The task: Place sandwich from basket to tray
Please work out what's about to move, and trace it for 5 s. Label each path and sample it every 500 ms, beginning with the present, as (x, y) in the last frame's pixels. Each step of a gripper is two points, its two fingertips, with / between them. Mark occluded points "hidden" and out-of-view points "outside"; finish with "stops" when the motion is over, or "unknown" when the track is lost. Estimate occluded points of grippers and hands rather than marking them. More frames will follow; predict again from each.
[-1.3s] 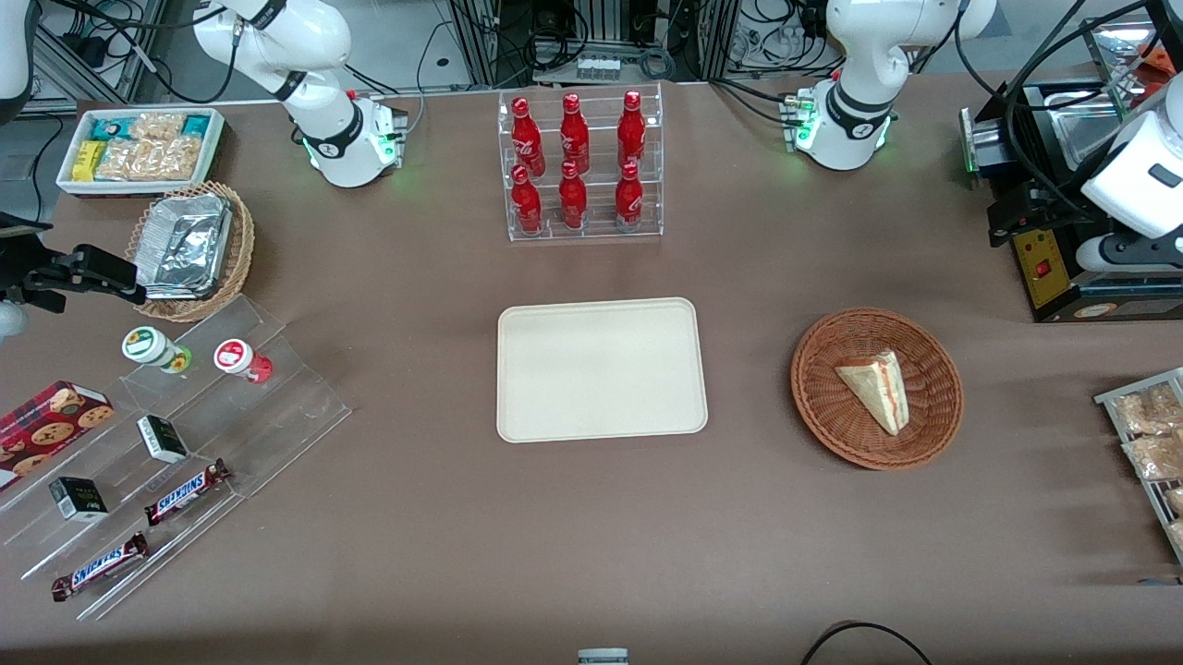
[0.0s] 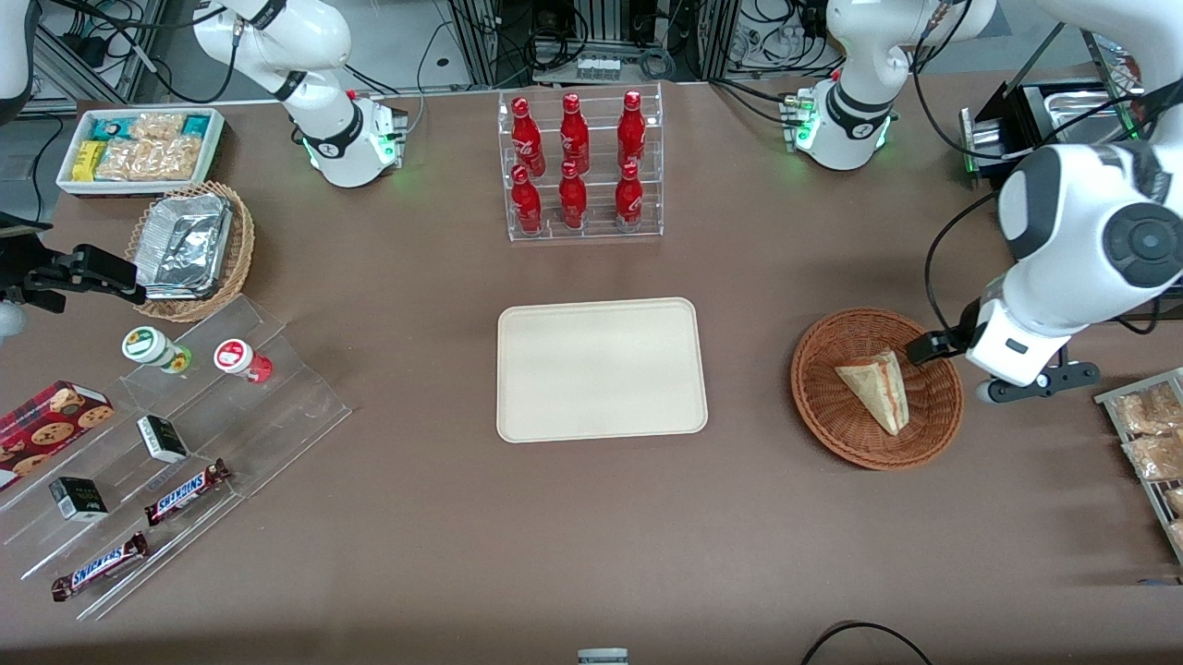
triangular sandwich: (878, 390) (878, 390) (878, 390) (879, 388) (883, 382) (868, 364) (789, 352) (691, 359) (624, 364) (599, 363) (593, 360)
gripper: (916, 359)/(975, 346) (887, 378)/(935, 356) (867, 385)/(912, 365) (862, 384)/(902, 366) (864, 377)/(878, 371) (883, 339)/(892, 336) (788, 315)/(799, 314) (683, 320)/(692, 320) (612, 338)/(621, 338) (593, 342)/(601, 343) (589, 342)/(600, 342)

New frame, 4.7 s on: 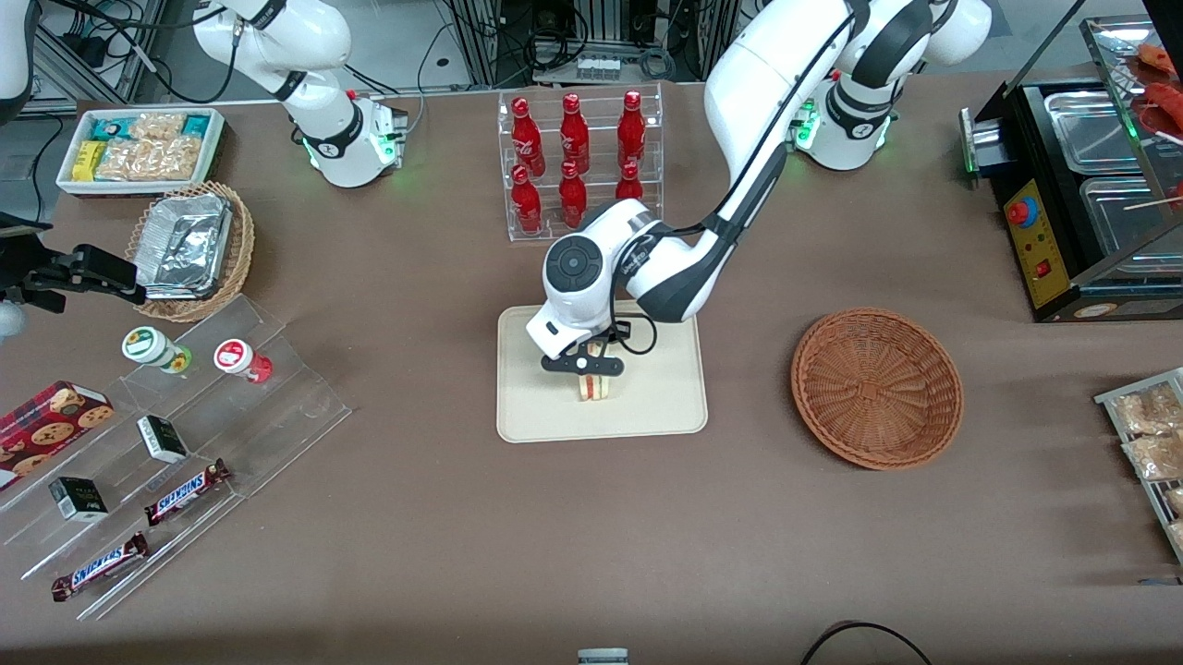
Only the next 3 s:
gripper: (590, 342)/(598, 343) (580, 342)/(607, 343) (597, 337)/(651, 334) (676, 336)/(739, 321) (814, 297)/(888, 286) (932, 263)/(1012, 261) (992, 240)/(1072, 245)

